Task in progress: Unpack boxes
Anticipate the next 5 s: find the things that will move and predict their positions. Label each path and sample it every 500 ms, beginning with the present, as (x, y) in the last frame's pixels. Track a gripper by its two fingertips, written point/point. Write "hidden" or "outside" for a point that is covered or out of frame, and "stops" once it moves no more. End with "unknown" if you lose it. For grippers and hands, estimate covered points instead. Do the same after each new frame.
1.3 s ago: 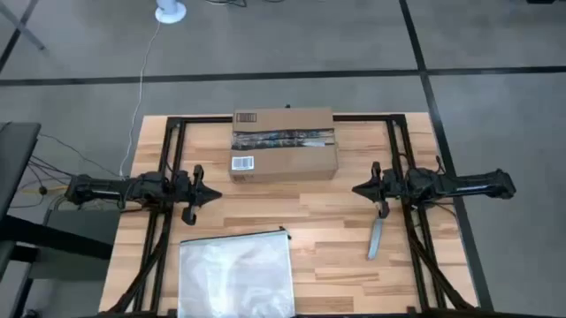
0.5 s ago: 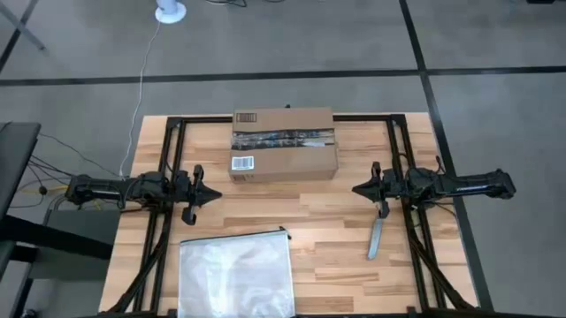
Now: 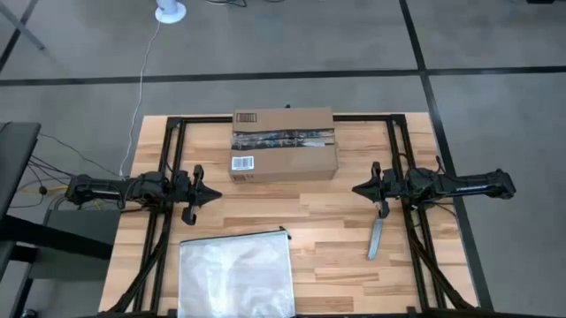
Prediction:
left gripper: (222, 195)/(222, 193) (218, 186)/(218, 184) (214, 176)/(214, 175) (222, 172)/(222, 171) (268, 187)/(268, 185) (278, 187)/(278, 185) (268, 186)/(268, 185) (258, 174)/(258, 172) (255, 173)/(255, 172) stops
right gripper: (352, 190)/(352, 188) (352, 190)/(352, 188) (352, 190)/(352, 188) (352, 190)/(352, 188) (356, 185)/(356, 184) (371, 174)/(372, 170) (378, 203)/(375, 194) (377, 226)/(370, 218) (378, 237)/(367, 231) (379, 241)/(368, 237) (379, 240)/(370, 238)

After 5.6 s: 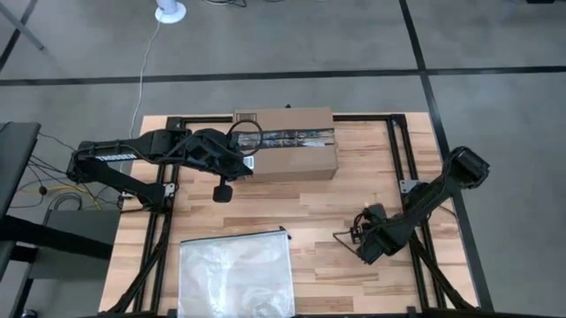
gray utility knife: hidden hidden (329, 192) (335, 186) (336, 180) (332, 177) (329, 174) (325, 172) stops
left gripper: (254, 173)/(254, 171) (264, 173)/(264, 168) (281, 175)/(281, 167) (299, 172)/(296, 164) (305, 166)/(301, 158) (310, 168)/(305, 160) (314, 170)/(309, 162) (317, 171)/(313, 164) (317, 170)/(314, 165) (317, 172)/(314, 166) (319, 175)/(317, 168)
right gripper: (377, 236)/(369, 233) (346, 212)/(346, 207) (328, 196)/(333, 190) (333, 189)/(336, 183) (333, 183)/(336, 176) (329, 181)/(332, 174) (325, 178)/(328, 171) (321, 175)/(323, 168) stops

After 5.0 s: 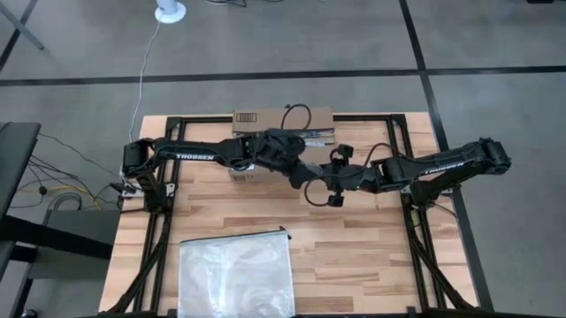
gray utility knife: (322, 171) (322, 171) (321, 172) (316, 168) (326, 155) (326, 149) (325, 152) (325, 150) (324, 144) (316, 133) (303, 126)
left gripper: (319, 175)/(317, 168) (317, 173)/(316, 169) (317, 174)/(316, 170) (310, 169)/(309, 162) (319, 158)/(319, 152) (319, 154)/(319, 148) (318, 156)/(318, 150) (316, 155)/(316, 148) (302, 159)/(302, 147) (267, 153)/(267, 141) (247, 132)/(248, 123)
right gripper: (318, 175)/(321, 167) (318, 178)/(320, 164) (322, 180)/(325, 167) (342, 180)/(347, 165) (326, 170)/(334, 154) (321, 159)/(327, 146) (322, 158)/(325, 145) (322, 154)/(324, 143) (321, 148)/(323, 139) (312, 136)/(315, 128) (298, 130)/(301, 122)

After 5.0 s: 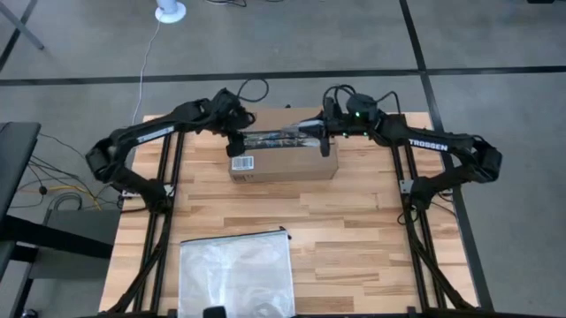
taped cardboard box: (284, 145) (286, 155) (288, 163) stops
gray utility knife: (303, 126) (308, 125) (302, 143) (286, 148) (277, 154) (274, 156) stops
left gripper: (247, 132)/(248, 123) (257, 154)/(260, 144) (256, 159)/(258, 150) (254, 166)/(256, 158) stops
right gripper: (298, 130)/(301, 122) (303, 128)/(304, 122) (302, 147)/(302, 139) (285, 152)/(284, 145) (276, 157)/(274, 151) (273, 160)/(271, 153) stops

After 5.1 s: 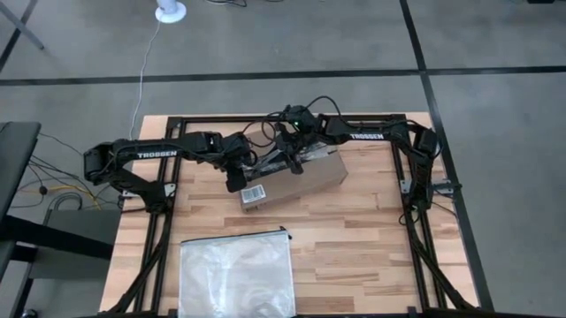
taped cardboard box: (288, 164) (285, 166) (281, 164) (278, 160) stops
gray utility knife: (272, 156) (278, 155) (290, 149) (307, 138) (318, 128) (321, 122) (320, 121) (303, 137) (281, 148) (268, 154) (256, 160)
left gripper: (253, 169)/(256, 161) (250, 171)/(253, 163) (247, 171)/(250, 163) (245, 171)/(248, 163) (245, 172)/(248, 164) (246, 173)/(248, 165) (248, 174)/(250, 166) (247, 173)/(249, 165) (228, 173)/(230, 164) (229, 172)/(230, 161) (229, 171)/(229, 158)
right gripper: (271, 161)/(269, 155) (277, 160)/(275, 153) (290, 153)/(287, 148) (308, 142)/(304, 137) (318, 132)/(314, 127) (322, 126)/(319, 120) (321, 125)/(317, 119) (301, 143)/(299, 136) (280, 152)/(277, 146) (267, 158)/(265, 152) (255, 163)/(253, 158)

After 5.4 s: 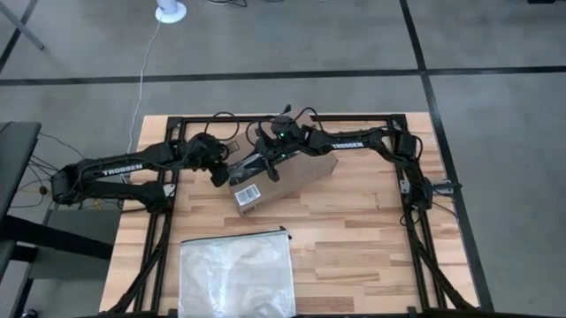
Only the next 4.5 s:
taped cardboard box: (278, 161) (279, 160) (287, 157) (297, 154) (305, 151) (305, 151) (305, 152) (302, 152) (298, 152) (297, 151)
gray utility knife: (247, 164) (249, 163) (256, 157) (263, 149) (268, 143) (269, 143) (276, 142) (298, 134) (320, 127) (331, 179)
left gripper: (230, 170)/(229, 156) (229, 172)/(228, 158) (225, 173)/(225, 161) (227, 170)/(226, 159) (243, 158)/(241, 148) (262, 148)/(261, 138) (264, 154)/(264, 143) (261, 152)/(259, 142) (257, 149)/(255, 140) (261, 163)/(259, 153)
right gripper: (245, 168)/(243, 163) (248, 167)/(246, 161) (256, 160)/(253, 155) (264, 152)/(261, 147) (269, 146)/(265, 141) (270, 147)/(266, 141) (277, 145)/(273, 140) (300, 137)/(295, 133) (323, 130)/(317, 125) (335, 178)/(328, 175)

